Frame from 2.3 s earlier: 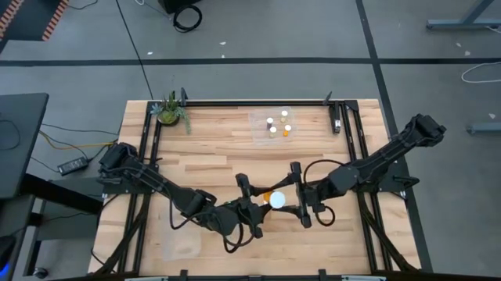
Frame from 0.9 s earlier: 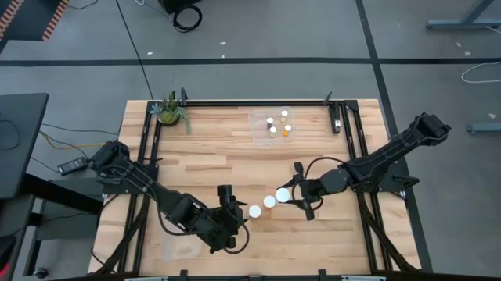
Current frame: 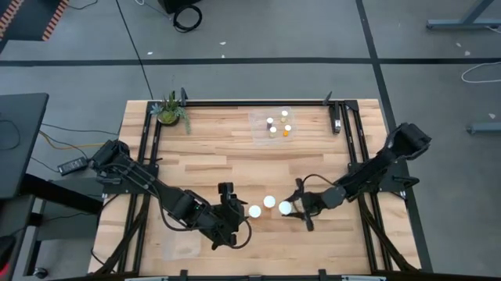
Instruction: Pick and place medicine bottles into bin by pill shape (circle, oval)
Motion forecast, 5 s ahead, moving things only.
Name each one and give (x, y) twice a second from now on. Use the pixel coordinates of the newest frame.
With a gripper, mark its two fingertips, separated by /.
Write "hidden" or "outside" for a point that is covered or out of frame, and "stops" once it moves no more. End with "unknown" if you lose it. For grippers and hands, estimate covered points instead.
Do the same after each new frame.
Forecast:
orange pill bottle with white cap: (284, 207) (273, 225) (261, 234) (260, 233) (260, 232) (260, 232) (260, 232) hidden hidden hidden hidden
robot's left gripper: (247, 203)/(248, 216) (243, 203)/(244, 215) (242, 202)/(243, 215) (242, 204)/(243, 216) (244, 215)/(244, 227) (250, 225)/(249, 239) (256, 222)/(256, 236) (270, 219)/(269, 233) (267, 222)/(263, 239) (266, 223)/(259, 241) (265, 228)/(257, 242)
robot's right gripper: (282, 214)/(280, 204) (271, 235)/(268, 224) (260, 242)/(256, 232) (258, 242)/(255, 230) (262, 239)/(257, 225) (279, 224)/(276, 209) (288, 212)/(286, 197) (295, 204)/(294, 189) stops

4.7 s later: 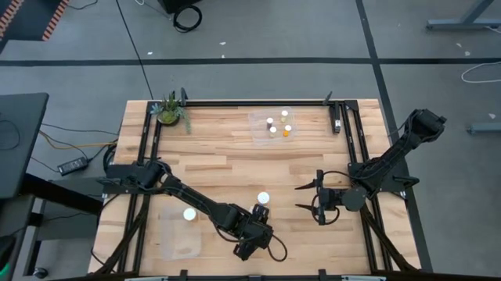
robot's left gripper: (265, 227)/(257, 244) (265, 228)/(258, 242) (262, 231)/(257, 242) (240, 234)/(237, 247) (223, 230)/(221, 243) (212, 222)/(211, 236) (197, 223)/(199, 237) (187, 224)/(190, 237) (183, 227)/(187, 239) (186, 229)/(191, 240) (182, 223)/(188, 233)

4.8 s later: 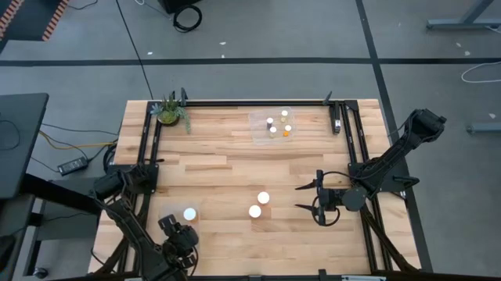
robot's left gripper: (184, 226)/(190, 237) (178, 220)/(185, 230) (177, 226)/(183, 236) (191, 232)/(197, 243) (192, 236)/(198, 248) (193, 241)/(198, 252) (192, 239)/(197, 250) (190, 235)/(197, 250) (204, 225)/(209, 241) (233, 209)/(235, 224) (246, 206)/(247, 222)

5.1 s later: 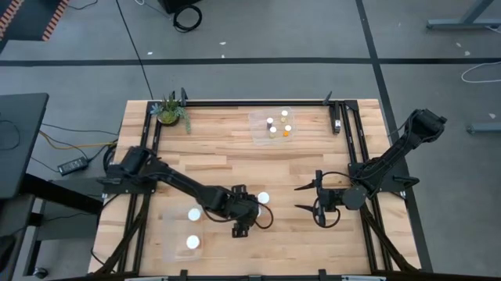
orange pill bottle with white cap: (254, 211) hidden hidden hidden hidden hidden hidden hidden hidden (177, 240) (177, 240)
robot's left gripper: (249, 205)/(250, 222) (258, 205)/(259, 221) (258, 208)/(258, 219) (232, 220)/(233, 232) (217, 224)/(220, 236) (190, 225)/(195, 237) (176, 228)/(182, 238) (174, 237)/(180, 247) (174, 235)/(182, 248) (194, 222)/(201, 234) (232, 213)/(235, 225)

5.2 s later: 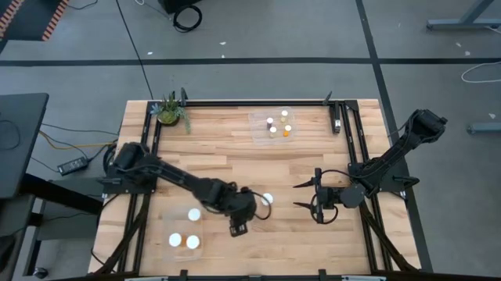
orange pill bottle with white cap: (267, 199) (267, 199) (267, 199) (266, 199) hidden hidden hidden hidden hidden hidden (181, 221)
robot's left gripper: (241, 208)/(244, 219) (252, 197)/(254, 212) (268, 192)/(269, 209) (268, 196)/(268, 209) (267, 199)/(267, 210) (252, 206)/(253, 218) (236, 211)/(237, 223) (216, 213)/(218, 226) (194, 222)/(199, 234) (181, 217)/(188, 227) (177, 214)/(183, 223)

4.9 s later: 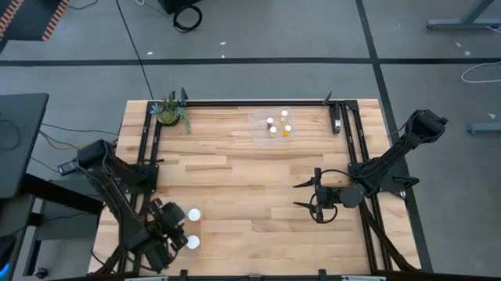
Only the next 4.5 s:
robot's left gripper: (177, 214)/(184, 224) (180, 215)/(187, 225) (177, 213)/(185, 226) (181, 200)/(189, 214) (224, 189)/(226, 203) (219, 166)/(219, 173) (199, 160)/(199, 160) (198, 164)/(198, 164) (193, 169)/(193, 169) (189, 179)/(189, 179)
robot's right gripper: (293, 203)/(293, 187) (292, 202)/(292, 186) (293, 203)/(292, 188) (295, 199)/(293, 185) (303, 179)/(300, 167) (306, 170)/(304, 160) (306, 172)/(304, 163) (305, 167)/(304, 159) stops

